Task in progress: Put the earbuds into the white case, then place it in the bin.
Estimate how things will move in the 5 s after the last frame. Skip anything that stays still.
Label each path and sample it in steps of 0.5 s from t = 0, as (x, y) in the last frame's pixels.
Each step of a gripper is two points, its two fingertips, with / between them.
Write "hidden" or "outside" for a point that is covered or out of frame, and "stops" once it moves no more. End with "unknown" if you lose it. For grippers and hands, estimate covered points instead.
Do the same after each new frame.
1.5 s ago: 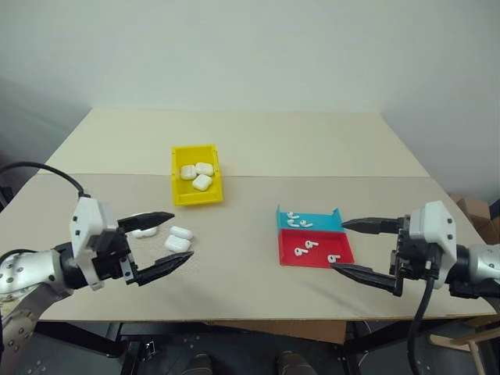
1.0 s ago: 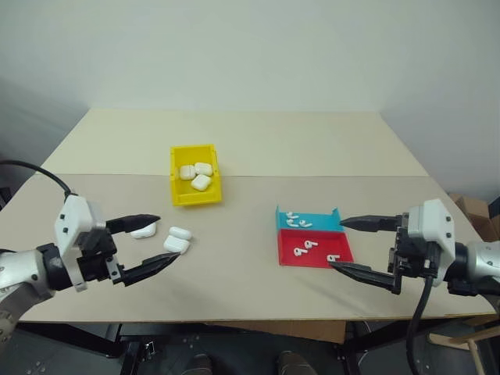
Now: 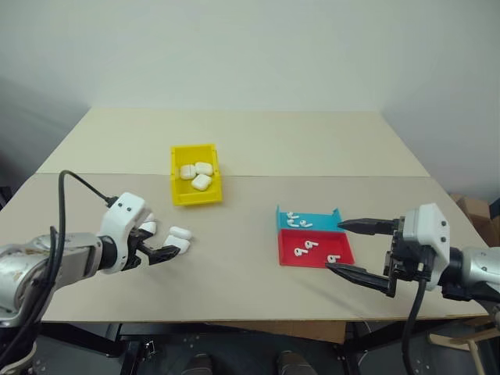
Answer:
white earbud charging case: (179, 239) (181, 239) (183, 239) (184, 239) (184, 232) (193, 203) (234, 192) (249, 191) (220, 256) (202, 274) (202, 270)
left gripper: (154, 234)/(180, 249) (164, 233)/(188, 249) (174, 231)/(196, 249) (176, 230)/(198, 248) (176, 226)/(195, 241) (191, 199)/(208, 216) (245, 183)/(249, 213) (265, 179)/(263, 216) (224, 245)/(226, 276) (209, 262)/(198, 292) (205, 253)/(193, 287)
right gripper: (337, 225)/(324, 265) (335, 224)/(322, 264) (334, 224)/(319, 263) (332, 225)/(317, 264) (329, 226)/(315, 265) (327, 223)/(311, 262) (319, 211)/(302, 249) (315, 203)/(301, 237) (315, 217)/(302, 251) (314, 221)/(301, 255) (314, 222)/(301, 256)

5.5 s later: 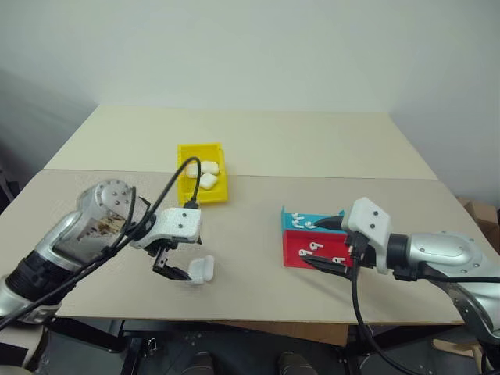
white earbud charging case: (202, 270) (202, 270) (202, 270) (206, 259) (228, 209) (247, 173) (251, 193) (253, 206) (255, 209) (256, 209) (259, 206)
white earbud: (337, 260) (337, 260) (337, 260) (337, 260) (337, 260) (337, 260) (337, 260) (337, 260) (332, 251) (325, 236) (319, 177)
left gripper: (202, 244)/(192, 280) (198, 255)/(188, 291) (199, 257)/(193, 289) (205, 249)/(203, 274) (229, 200)/(235, 225) (252, 168)/(260, 188) (255, 186)/(261, 216) (257, 198)/(262, 230) (259, 201)/(264, 233) (260, 200)/(266, 233) (262, 198)/(268, 229)
right gripper: (313, 223)/(300, 258) (313, 223)/(300, 258) (312, 224)/(300, 259) (315, 223)/(301, 256) (317, 220)/(302, 253) (325, 212)/(310, 245) (335, 229)/(333, 260) (339, 243)/(339, 262) (334, 242)/(333, 254) (327, 230)/(325, 240) (315, 177)/(311, 183)

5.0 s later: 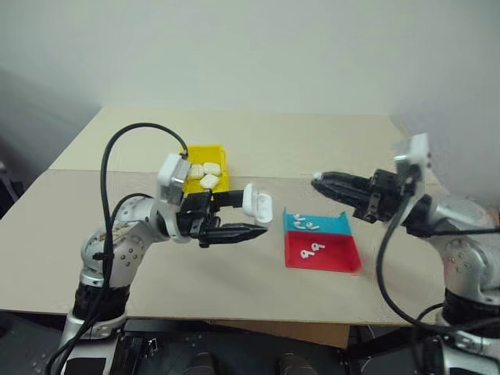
white earbud charging case: (259, 206) (270, 199) (269, 200) (260, 201) (251, 201) (243, 201) stops
white earbud: (319, 177) (289, 169) (278, 183) (267, 190) (256, 193) (248, 192) stops
left gripper: (262, 198)/(268, 229) (273, 190)/(279, 225) (271, 192)/(277, 226) (263, 192)/(269, 225) (254, 192)/(260, 225) (248, 192)/(254, 224) stops
right gripper: (315, 177)/(311, 183) (284, 168)/(278, 176) (283, 179)/(277, 190) (310, 173)/(301, 192) (312, 194)/(311, 215) (301, 210)/(307, 227) (301, 215)/(305, 225) stops

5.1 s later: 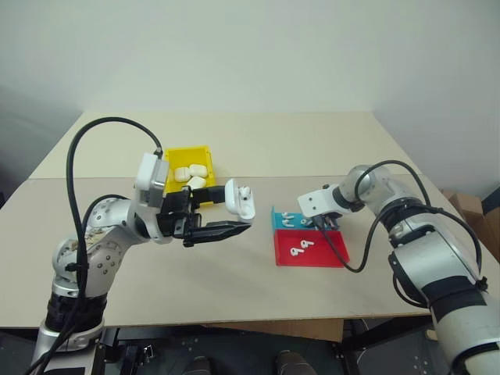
white earbud charging case: (241, 201) (240, 203) (240, 204) (240, 204) (240, 204) (240, 204) (242, 199) (253, 190) (264, 186) stops
white earbud: (245, 191) (245, 194) (245, 195) (245, 195) (245, 195) (245, 195) (247, 191) (259, 180) (270, 175) stops
white earbud: (305, 222) (304, 222) (303, 222) (303, 222) (303, 222) (303, 221) (311, 185) (297, 168) (268, 183) (270, 186) (270, 192)
left gripper: (245, 192)/(252, 225) (245, 194)/(251, 227) (245, 195)/(251, 228) (245, 195)/(251, 228) (245, 195)/(251, 228) (244, 195)/(250, 228) (247, 191)/(253, 224) (258, 183)/(264, 214) (268, 178)/(275, 209) stops
right gripper: (303, 217)/(305, 225) (302, 217)/(304, 225) (301, 217)/(303, 225) (301, 217)/(303, 225) (301, 218)/(303, 224) (301, 218)/(302, 224) (309, 182)/(308, 190) (296, 162)/(293, 169) (269, 174)/(265, 181) (272, 181)/(267, 192) (282, 182)/(277, 200)

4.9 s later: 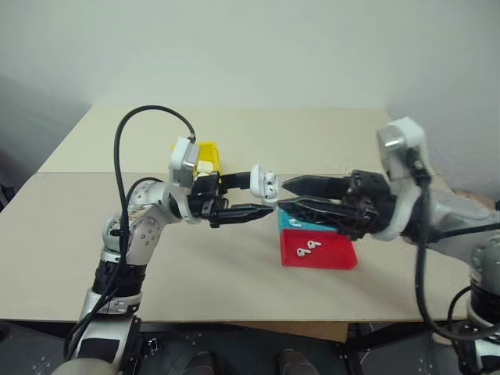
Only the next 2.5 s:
white earbud charging case: (264, 185) (263, 174) (262, 163) (245, 144) (204, 172) (195, 180)
left gripper: (268, 178)/(274, 209) (263, 167)/(273, 194) (258, 156)/(273, 178) (237, 139)/(256, 153) (201, 164)/(221, 173) (182, 165)/(207, 181)
right gripper: (281, 185)/(277, 204) (284, 170)/(280, 183) (286, 155)/(284, 163) (298, 149)/(297, 152) (302, 169)/(301, 171) (304, 200)/(303, 202)

